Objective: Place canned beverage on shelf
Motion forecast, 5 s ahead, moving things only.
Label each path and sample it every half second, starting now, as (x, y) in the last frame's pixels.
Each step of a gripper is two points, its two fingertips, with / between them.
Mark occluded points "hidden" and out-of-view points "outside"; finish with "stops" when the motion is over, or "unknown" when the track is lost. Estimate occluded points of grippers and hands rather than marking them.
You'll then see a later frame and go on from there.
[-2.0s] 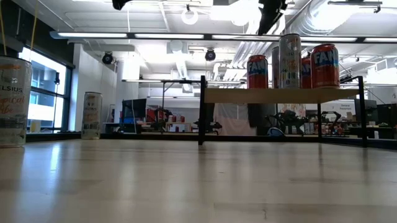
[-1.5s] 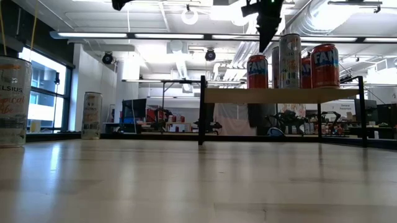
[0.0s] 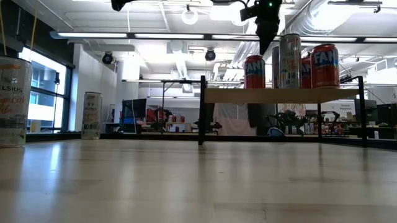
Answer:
robot's right gripper: (262, 53)/(262, 46) (242, 50)/(246, 45) (247, 59)/(252, 55) (247, 54)/(251, 49) (254, 40)/(260, 33) (257, 53)/(261, 45) (257, 55)/(261, 48) (257, 57)/(261, 51) (255, 55)/(257, 49) (254, 56)/(260, 49) (251, 57)/(257, 51)

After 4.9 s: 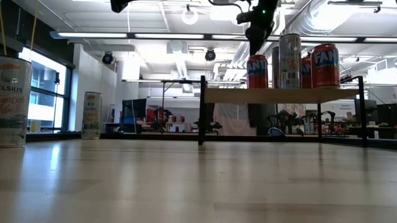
robot's right gripper: (252, 56)/(258, 50) (250, 58)/(255, 52) (246, 56)/(250, 51) (237, 55)/(243, 51) (242, 60)/(249, 55) (243, 56)/(250, 50) (257, 54)/(262, 50) (257, 55)/(262, 51) (256, 56)/(261, 54) (255, 56)/(261, 54) (252, 44)/(258, 41)

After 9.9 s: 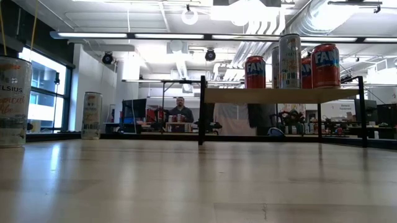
red Fanta can: hidden hidden hidden hidden hidden hidden (115, 69) (154, 95) (156, 100) stops
robot's left gripper: outside outside outside outside outside outside (111, 37)/(124, 11) (143, 72)/(151, 58) (147, 75)/(146, 61) (143, 79)/(138, 58) (130, 44)/(121, 14)

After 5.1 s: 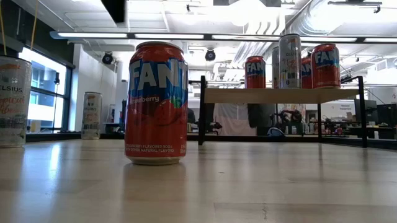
red Fanta can: (157, 103) (157, 103) (157, 103) (157, 103) (157, 103) (157, 103) (178, 84) (213, 51) (249, 19) (254, 38) (259, 57)
robot's left gripper: (121, 24)/outside (63, 22)/outside (81, 42)/(69, 26) (96, 48)/(97, 41) (100, 58)/(103, 54) (105, 53)/(110, 52) (105, 53)/(110, 52) (104, 54)/(110, 52) (109, 48)/(118, 46) (118, 55)/(132, 55) (121, 59)/(136, 61)
robot's right gripper: outside outside (153, 3)/(149, 33) (160, 32)/(157, 55) (165, 48)/(158, 68) (169, 63)/(156, 79) (171, 69)/(164, 82) (214, 1)/(201, 17) (252, 3)/(248, 12) (256, 35)/(252, 42) (260, 45)/(257, 50)

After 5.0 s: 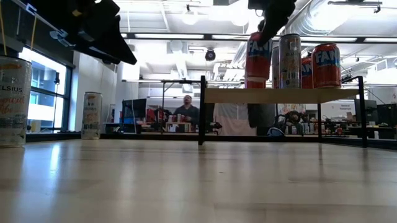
red Fanta can: (259, 57) (262, 64) (262, 63) (261, 65) stops
robot's left gripper: (121, 59)/(136, 61) (120, 62)/(136, 63) (120, 63)/(135, 64) (116, 37)/(125, 27) (116, 30)/(124, 19) (116, 28)/(125, 18) (117, 27)/(126, 17) (116, 28)/(125, 18) (115, 30)/(124, 18) (120, 26)/(126, 9) (120, 26)/(127, 9)
robot's right gripper: (260, 45)/(257, 50) (262, 53)/(259, 56) (262, 52)/(259, 56) (260, 56)/(257, 60) (260, 58)/(258, 60) (259, 58)/(257, 59) (254, 44)/(253, 46) (261, 34)/(259, 34) (267, 35)/(265, 33) (265, 44)/(262, 41) (264, 46)/(261, 42)

